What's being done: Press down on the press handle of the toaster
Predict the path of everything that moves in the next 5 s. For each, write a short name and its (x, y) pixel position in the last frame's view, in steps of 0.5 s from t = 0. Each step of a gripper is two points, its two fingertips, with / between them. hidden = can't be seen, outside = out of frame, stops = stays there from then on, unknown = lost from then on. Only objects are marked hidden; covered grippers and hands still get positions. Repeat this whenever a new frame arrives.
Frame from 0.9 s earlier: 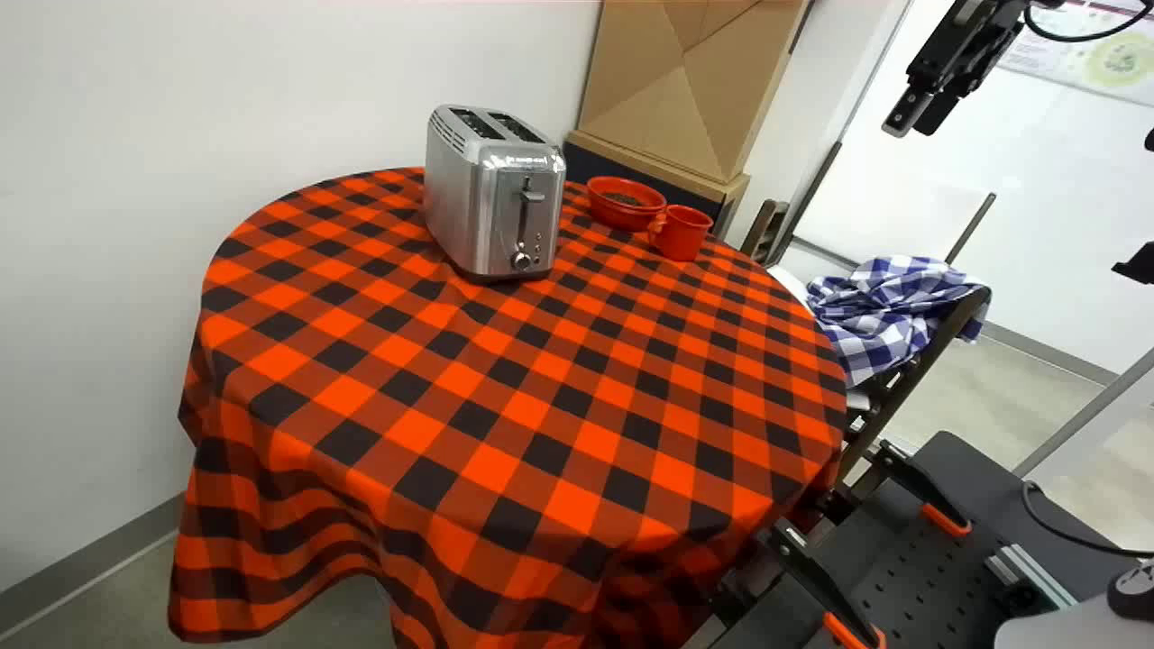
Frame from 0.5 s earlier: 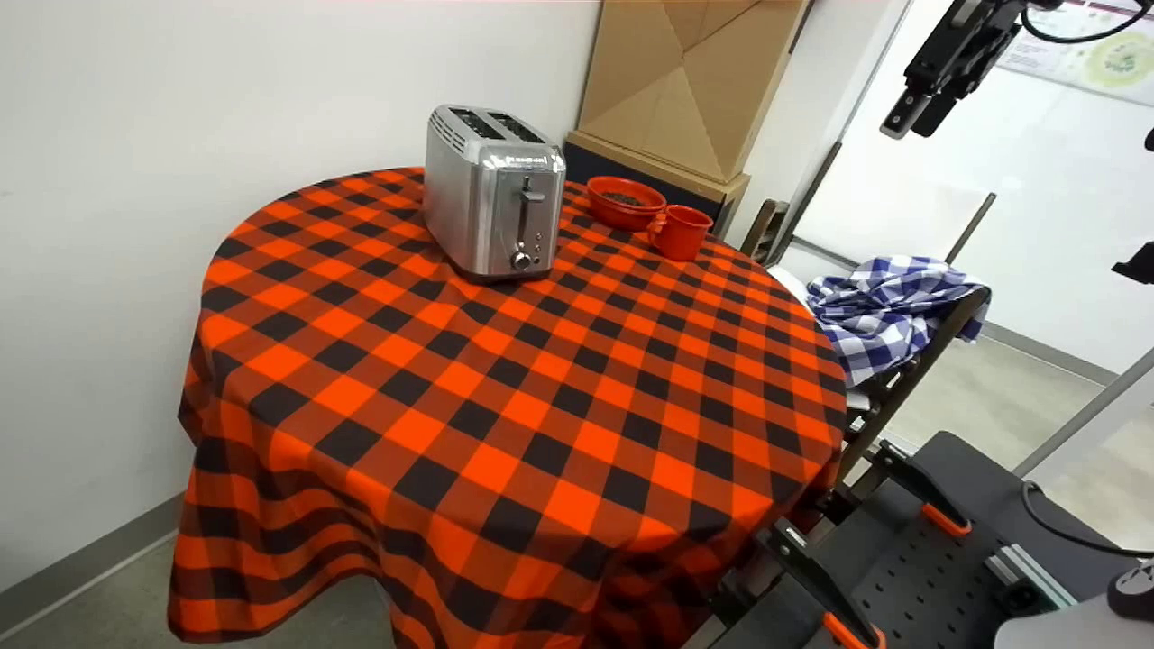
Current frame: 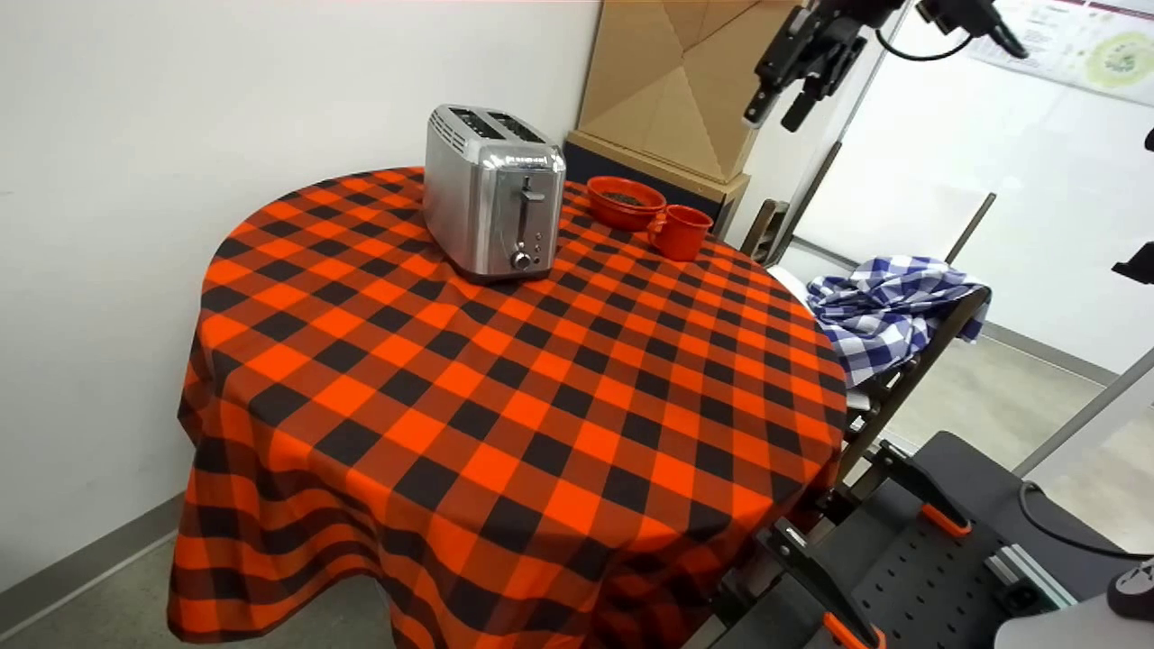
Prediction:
silver toaster press handle: (532, 195) (532, 195) (532, 195) (532, 195) (532, 195) (532, 195) (532, 195) (532, 195) (532, 197) (529, 210) (525, 224)
gripper: (785, 127)/(749, 127) (663, 129)/(621, 123) (594, 138)/(553, 134) (552, 149)/(537, 150) (506, 150)/(506, 150) (530, 152)/(530, 152) (545, 172)/(545, 172) (550, 183)/(549, 183) (544, 190)/(544, 191) (543, 196)/(542, 197) (540, 211)/(540, 211)

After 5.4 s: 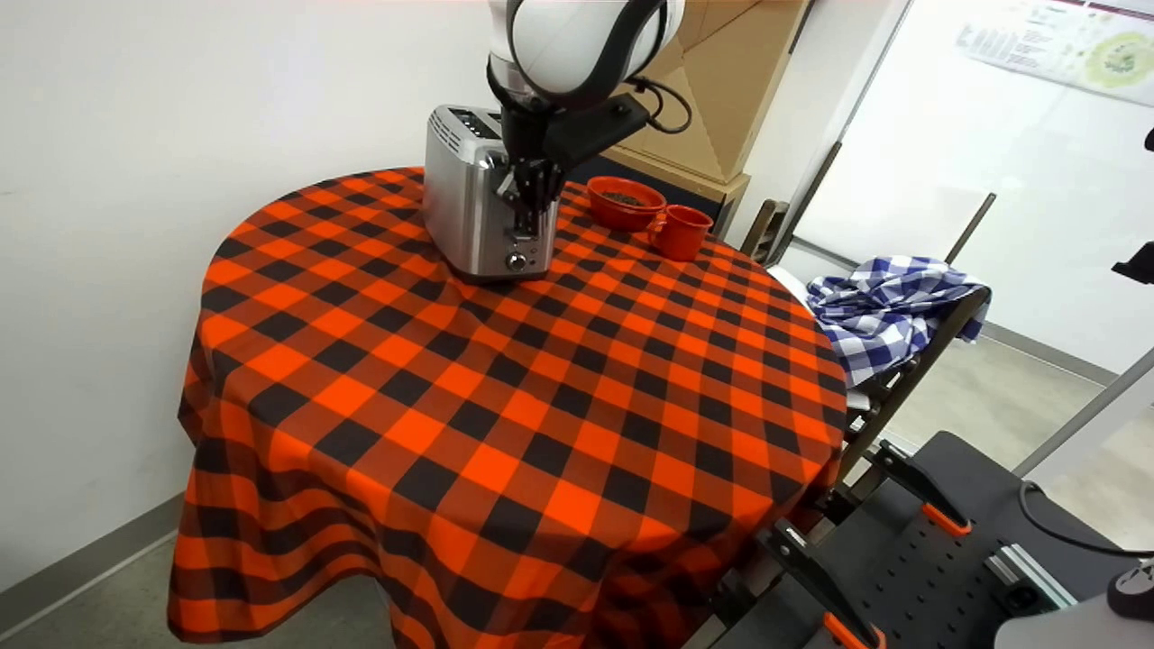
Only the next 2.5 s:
gripper: (536, 232)/(536, 232) (533, 245)/(533, 245) (536, 238)/(528, 244) (545, 211)/(506, 223) (550, 195)/(497, 194) (636, 212)/(595, 217)

